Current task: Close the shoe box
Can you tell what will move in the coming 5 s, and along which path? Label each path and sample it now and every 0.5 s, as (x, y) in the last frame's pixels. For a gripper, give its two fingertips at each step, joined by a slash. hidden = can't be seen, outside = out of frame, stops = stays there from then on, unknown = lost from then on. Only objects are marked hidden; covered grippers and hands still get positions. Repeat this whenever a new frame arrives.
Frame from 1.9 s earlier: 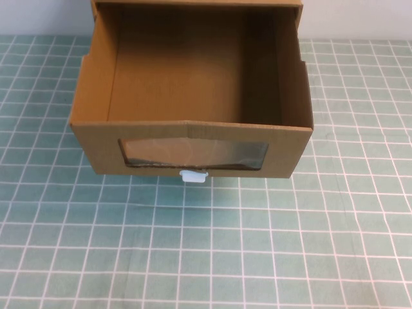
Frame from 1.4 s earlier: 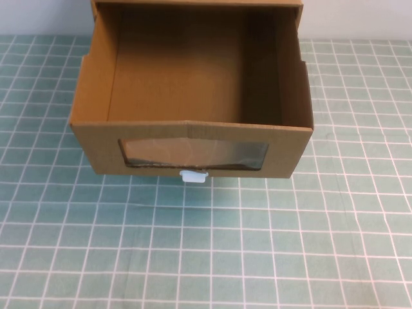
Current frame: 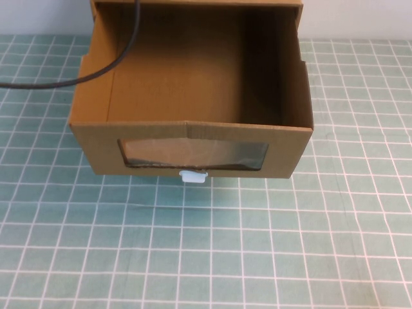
brown cardboard shoe box drawer: (192, 91) (192, 92) (192, 92) (192, 93) (192, 93) (192, 93) (192, 93) (192, 93) (194, 81) (196, 71) (197, 63)
left gripper: outside (103, 3)/(106, 0) (103, 3)/(106, 0) (104, 3)/(106, 0) (104, 3)/(107, 0) (105, 3)/(107, 0) (105, 3)/(108, 0) (106, 3)/(108, 0) (120, 2)/(122, 0) (129, 3)/(131, 0) (131, 4)/(134, 0)
right gripper: outside outside outside outside (323, 166)/(324, 182) (280, 154)/(282, 171) (236, 143)/(239, 161) (192, 131)/(197, 151) (188, 93)/(192, 110) (193, 61)/(197, 80) (199, 39)/(202, 60)

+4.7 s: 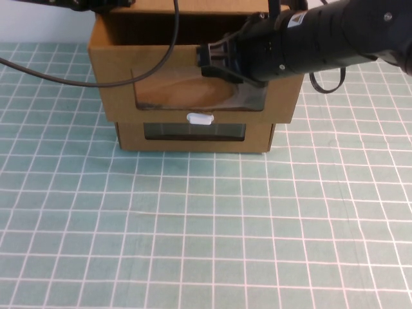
brown cardboard shoe box drawer: (196, 68) (197, 59) (198, 51) (199, 48) (199, 43) stops
left gripper: (131, 5)/(134, 1) (131, 4)/(134, 0) (131, 3)/(133, 0) (112, 1)/(114, 0) (47, 3)/(50, 0) outside outside outside outside outside outside
right gripper: (198, 50)/(202, 71) (199, 32)/(202, 53) (201, 14)/(202, 35) (213, 8)/(211, 28) (339, 85)/(340, 102) outside outside (402, 298)/(408, 290) outside outside outside

